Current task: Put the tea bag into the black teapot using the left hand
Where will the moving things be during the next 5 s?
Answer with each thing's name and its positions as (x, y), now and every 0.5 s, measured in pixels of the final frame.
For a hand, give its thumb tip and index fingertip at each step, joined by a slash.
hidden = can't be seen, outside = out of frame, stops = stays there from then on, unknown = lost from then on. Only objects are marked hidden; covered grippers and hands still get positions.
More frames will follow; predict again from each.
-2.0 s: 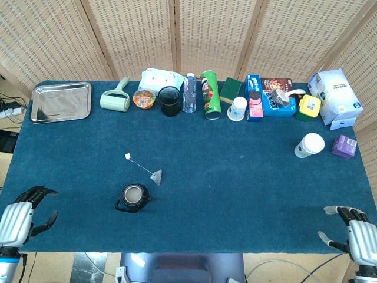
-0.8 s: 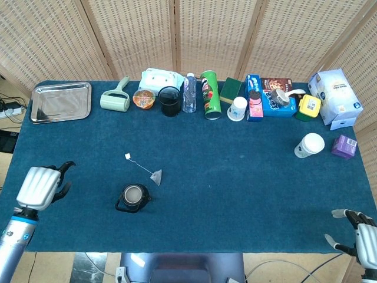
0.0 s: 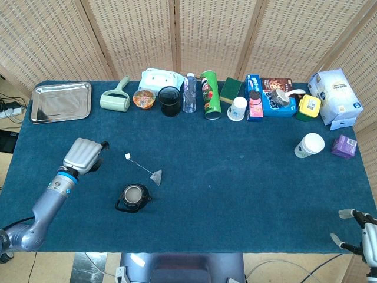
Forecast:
left hand: (102, 160)/(108, 149) (107, 155)/(110, 147) (114, 156)/(117, 148) (121, 157)/(123, 150) (124, 157)/(127, 151) (125, 157)/(128, 152) stops
right hand: (331, 234)/(339, 213) (332, 233)/(340, 212) (335, 233)/(343, 212) (338, 235)/(346, 214) (339, 235)/(348, 215) (340, 236)/(350, 216) (340, 236)/(350, 216) (341, 236)/(350, 216) (342, 237)/(352, 216) stops

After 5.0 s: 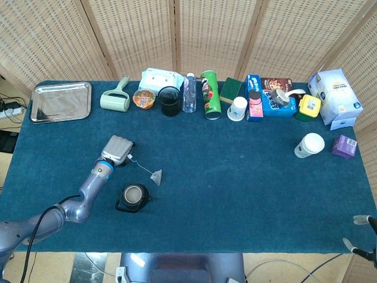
tea bag with string and tag: (156, 176) (156, 176) (156, 176) (156, 176) (157, 176) (157, 170) (156, 175) (143, 163) (149, 197) (138, 176) (145, 190)
left hand: (128, 158)/(131, 153) (129, 158)/(131, 154) (130, 158)/(132, 156) (131, 156)/(132, 153) (136, 155)/(136, 152) (141, 154)/(141, 152) (143, 156)/(143, 153) (141, 162)/(142, 159) (130, 172)/(131, 169) (124, 176)/(124, 173) (120, 179)/(121, 176)

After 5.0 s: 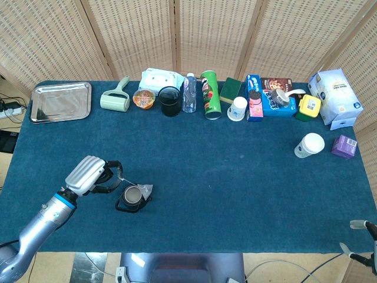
tea bag with string and tag: (145, 190) (132, 191) (131, 192) (133, 196) stops
left hand: (120, 179)/(121, 176) (118, 181)/(118, 178) (121, 185)/(121, 182) (127, 189)/(127, 186) (121, 184)/(122, 181) (114, 175)/(114, 172) (111, 171)/(111, 168) (117, 175)/(118, 168) (118, 178)/(123, 151) (116, 184)/(133, 163) (116, 193)/(133, 180)

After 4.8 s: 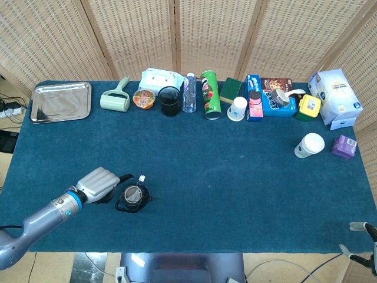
left hand: (115, 189)/(133, 176) (117, 199)/(133, 187) (118, 204)/(133, 193) (118, 202)/(134, 190) (118, 201)/(134, 189) (118, 204)/(133, 193) (122, 201)/(136, 190) (121, 198)/(135, 187) (117, 198)/(132, 186) (119, 203)/(133, 192) (117, 201)/(132, 189)

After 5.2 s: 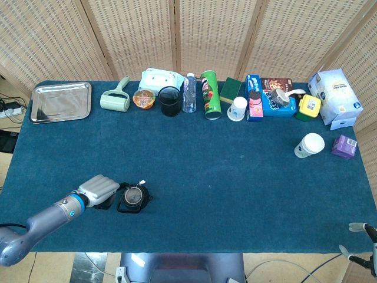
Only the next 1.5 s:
left hand: (114, 198)/(130, 186) (92, 185)/(107, 170) (57, 187)/(63, 166) (35, 202)/(40, 191)
right hand: (339, 245)/(349, 226) (334, 240)/(343, 219) (326, 234)/(332, 212) (322, 232)/(327, 209)

